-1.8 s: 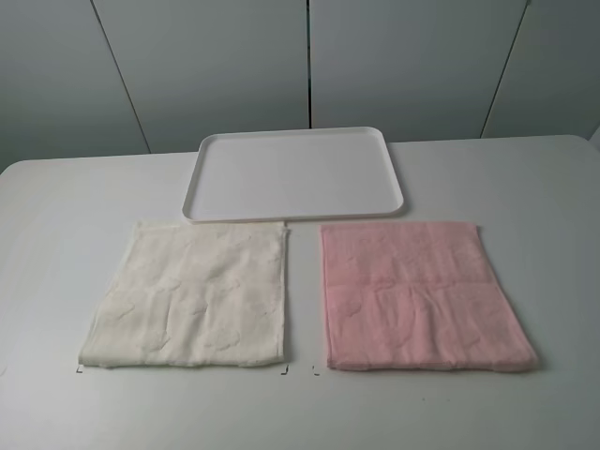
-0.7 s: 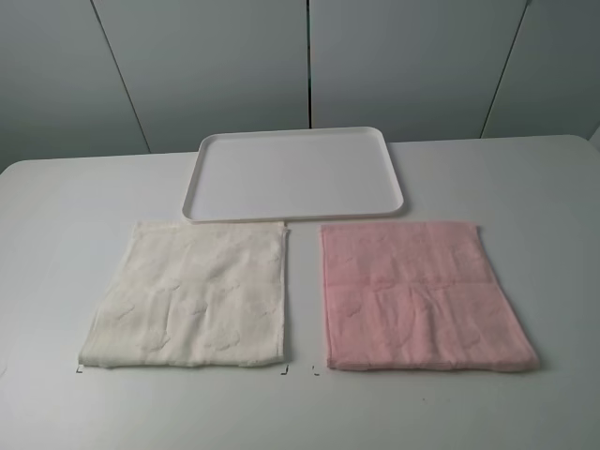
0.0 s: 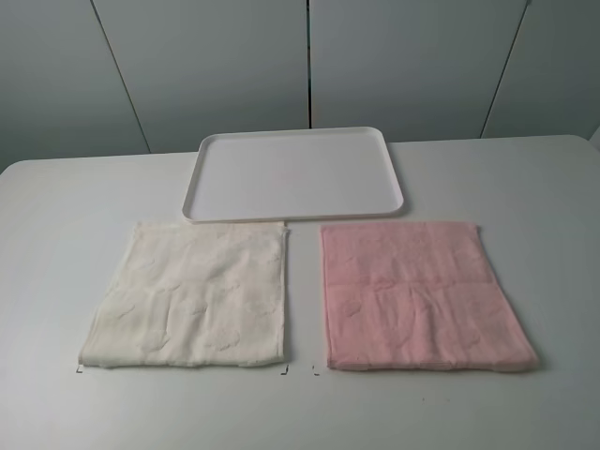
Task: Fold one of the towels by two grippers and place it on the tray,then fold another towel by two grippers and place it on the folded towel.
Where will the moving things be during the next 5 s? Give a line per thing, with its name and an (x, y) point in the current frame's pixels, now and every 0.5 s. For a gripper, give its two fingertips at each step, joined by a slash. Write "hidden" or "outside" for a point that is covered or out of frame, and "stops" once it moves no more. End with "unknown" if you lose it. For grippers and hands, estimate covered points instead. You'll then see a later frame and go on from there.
left gripper: outside outside outside (49, 214)/(0, 155) (154, 250)/(116, 189) (283, 296)/(258, 233) (315, 374)/(319, 317) (334, 394)/(337, 335) (355, 408)/(354, 347) (351, 413)/(349, 352) (352, 413)/(350, 352)
right gripper: outside outside outside (587, 254)/(598, 188) (574, 273)/(595, 200) (559, 296)/(591, 215) (556, 289)/(590, 208) (551, 294)/(581, 216) (546, 306)/(564, 229) (546, 350)/(546, 268) (539, 394)/(515, 305)

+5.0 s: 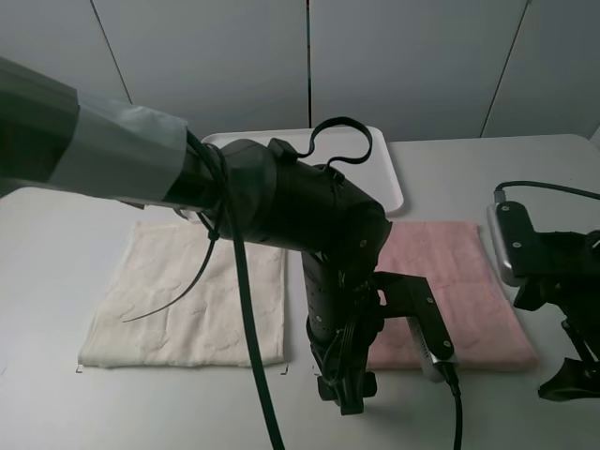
pink towel: (417, 296) (417, 296) (417, 296) (417, 297) (417, 298) (418, 298) (419, 294) (419, 279) (421, 261) (423, 253) (423, 251)
left gripper: (352, 413)/(350, 352) (352, 413)/(350, 352) (352, 413)/(350, 352) (352, 413)/(350, 352) (345, 394)/(344, 358) (339, 371)/(338, 359) (341, 348)/(340, 340) (347, 308)/(345, 301) (345, 263)/(342, 257) (342, 244)/(338, 238) (341, 237)/(326, 230)
right gripper: (539, 394)/(515, 305) (538, 418)/(505, 332) (531, 423)/(501, 338) (517, 388)/(503, 344) (509, 366)/(504, 347) (505, 361)/(505, 349) (508, 348)/(509, 338) (509, 302)/(511, 293) (501, 255)/(504, 248) (490, 238)/(493, 230) (472, 225)/(468, 217)

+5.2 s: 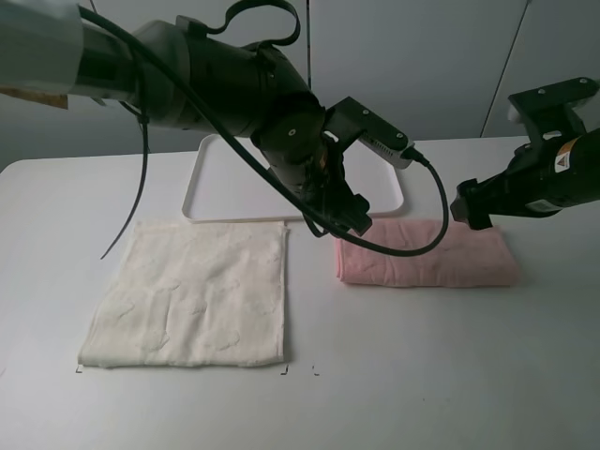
pink towel: (425, 254) (425, 254) (425, 254) (425, 254) (425, 254) (425, 254) (425, 254) (424, 255) (422, 257) (412, 251) (383, 250)
left gripper: (341, 236)/(317, 229) (335, 239)/(283, 220) (339, 247)/(288, 228) (343, 255)/(293, 236) (345, 257)/(295, 238) stops
right gripper: (462, 221)/(453, 212) (500, 214)/(492, 206) (521, 227)/(484, 224) (541, 240)/(476, 242) (550, 245)/(479, 244) (543, 262)/(476, 259) (527, 267)/(473, 266) (508, 265)/(477, 268) (489, 268)/(478, 271) (468, 238)/(460, 240) (404, 236)/(398, 233)

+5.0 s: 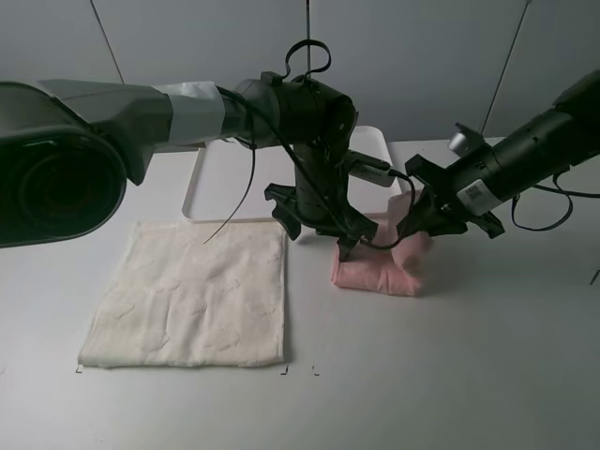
pink towel: (383, 250) (378, 251) (374, 251) (370, 251) (370, 249) (370, 249) (370, 249) (364, 252) (365, 257) (355, 255) (321, 192)
left gripper: (342, 261)/(294, 239) (339, 260)/(292, 242) (344, 228)/(295, 212) (351, 187)/(301, 178) (345, 185)/(296, 177) (346, 185)/(297, 177) (347, 185)/(298, 177) (351, 187)/(304, 177) (328, 213)/(280, 199) (262, 238)/(211, 219) (243, 238)/(190, 222)
right gripper: (404, 236)/(398, 233) (385, 240)/(380, 235) (376, 240)/(364, 231) (363, 240)/(340, 222) (412, 227)/(392, 205) (426, 244)/(398, 226) (414, 259)/(386, 240) (391, 254)/(386, 248) (390, 259)/(386, 253) (379, 250)/(375, 244) (338, 176)/(334, 170)

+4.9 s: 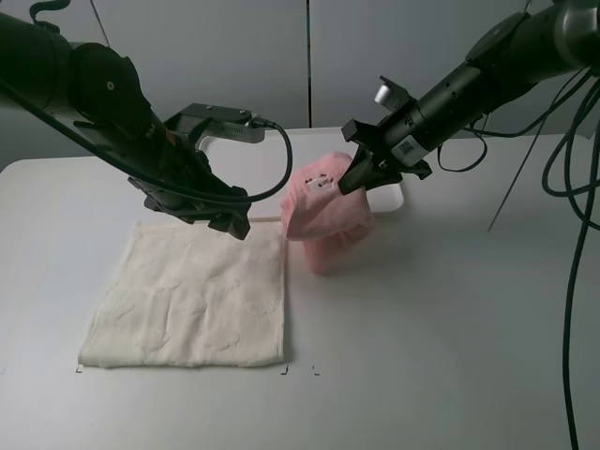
pink towel: (327, 210) (291, 103) (285, 152) (289, 169) (300, 176) stops
left gripper: (243, 239)/(190, 222) (244, 235)/(191, 220) (244, 235)/(192, 220) (245, 234)/(192, 220) (240, 243)/(188, 226) (206, 239)/(173, 222) (126, 269)/(110, 229) (66, 319)/(73, 257) (55, 361)/(65, 295) (55, 379)/(67, 313) (58, 390)/(72, 324)
right gripper: (344, 193)/(339, 188) (308, 92)/(304, 86) (300, 143)/(296, 137) (320, 165)/(286, 145) (359, 132)/(311, 127) (394, 74)/(344, 81) (384, 134)/(335, 158) (305, 266)/(289, 235) (288, 305)/(291, 265) (281, 331)/(288, 286) (275, 354)/(283, 304)

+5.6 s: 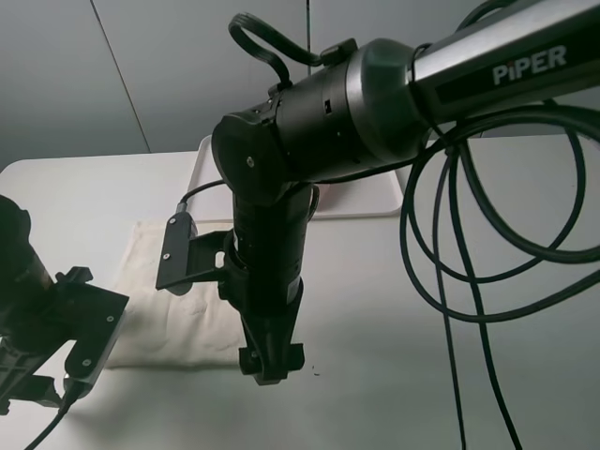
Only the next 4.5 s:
left gripper: (62, 403)/(79, 337) (67, 400)/(82, 342) (73, 397)/(85, 347) (75, 396)/(86, 349) (75, 396)/(86, 349) (75, 396)/(86, 349) (76, 393)/(87, 349) (90, 360)/(91, 351) (89, 341)/(91, 333) (92, 317)/(94, 309)
right gripper: (268, 383)/(276, 328) (266, 386)/(273, 330) (263, 388)/(271, 333) (266, 398)/(272, 342) (271, 410)/(275, 353) (268, 405)/(272, 354) (268, 369)/(269, 358) (266, 366)/(267, 357) (259, 349)/(260, 340) (253, 328)/(254, 319)

